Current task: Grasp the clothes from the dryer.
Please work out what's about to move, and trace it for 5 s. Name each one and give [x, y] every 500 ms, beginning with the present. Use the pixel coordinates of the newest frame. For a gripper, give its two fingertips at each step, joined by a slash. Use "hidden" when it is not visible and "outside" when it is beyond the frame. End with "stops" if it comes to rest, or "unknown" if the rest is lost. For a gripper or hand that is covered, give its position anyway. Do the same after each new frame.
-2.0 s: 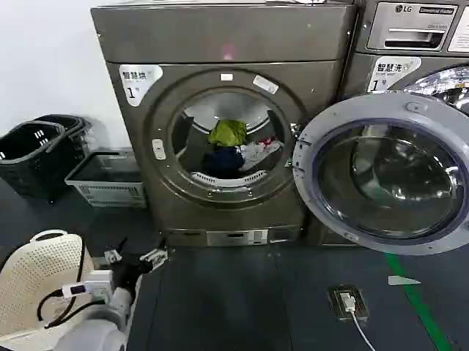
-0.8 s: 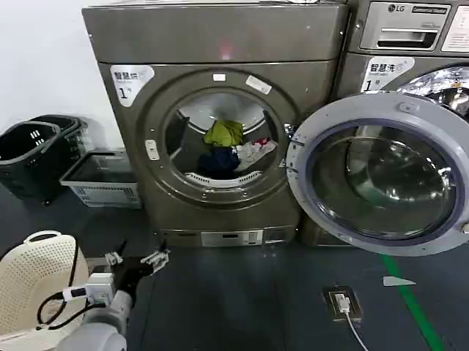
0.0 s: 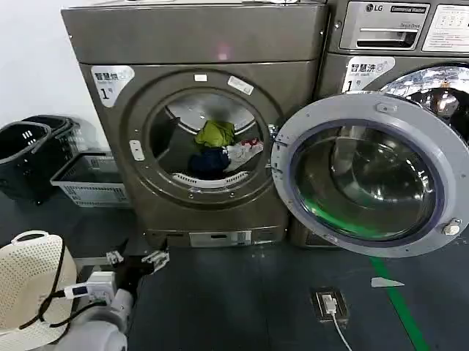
navy blue garment: [209, 162] [204, 162] [198, 162] [196, 162] [196, 163] [195, 165] [195, 169] [195, 173] [194, 177] [193, 181] [193, 184]
white and red garment: [243, 154] [237, 155] [229, 155] [228, 156] [228, 156] [228, 158] [227, 162] [227, 166] [228, 170] [228, 174] [228, 178]
black two-finger gripper: [128, 238]/[166, 238] [129, 238]/[167, 238] [130, 238]/[168, 238] [131, 238]/[170, 238] [134, 236]/[172, 236] [134, 235]/[173, 235] [135, 235]/[173, 235] [136, 235]/[174, 235] stops

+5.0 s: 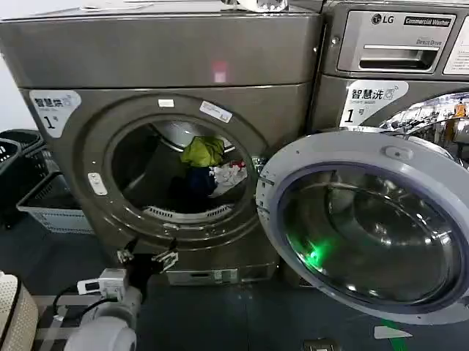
navy blue garment: [193, 184] [190, 190] [189, 195] [188, 199] [187, 204] [187, 210] [186, 216] [184, 223] [183, 229] stops
white and red garment: [228, 178] [226, 183] [225, 188] [226, 192] [225, 198] [224, 204] [223, 211] [222, 218] [221, 225] stops
black two-finger gripper: [138, 237]/[176, 238] [138, 235]/[176, 236] [139, 235]/[176, 237] [138, 236]/[175, 237] [138, 237]/[175, 238] [138, 238]/[175, 238] [138, 238]/[175, 238] [138, 238]/[175, 238] [138, 238]/[175, 238] [138, 228]/[174, 229] [145, 215]/[178, 214]

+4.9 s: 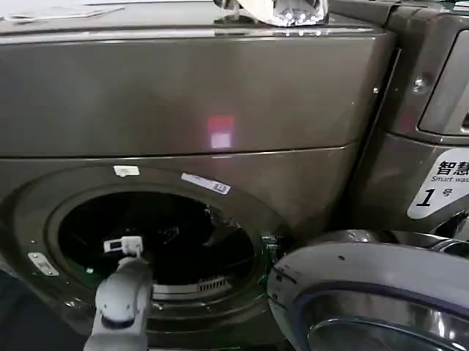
black two-finger gripper: [144, 217]/[177, 216] [150, 204]/[180, 204] [160, 203]/[185, 213] [174, 209]/[187, 231] [182, 209]/[186, 233] [185, 210]/[186, 233] [187, 214]/[187, 238] [190, 222]/[190, 243] [192, 230]/[192, 241] [189, 222]/[189, 230] [186, 214]/[186, 220]

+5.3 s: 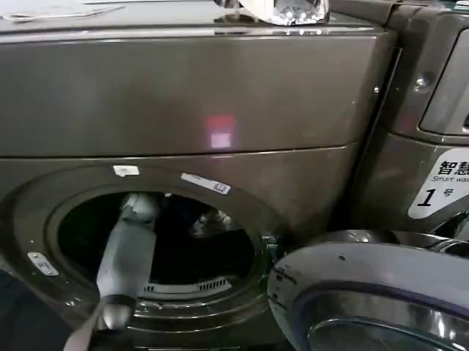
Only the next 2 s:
black two-finger gripper: [184, 209]/[185, 214] [180, 204]/[183, 206] stops

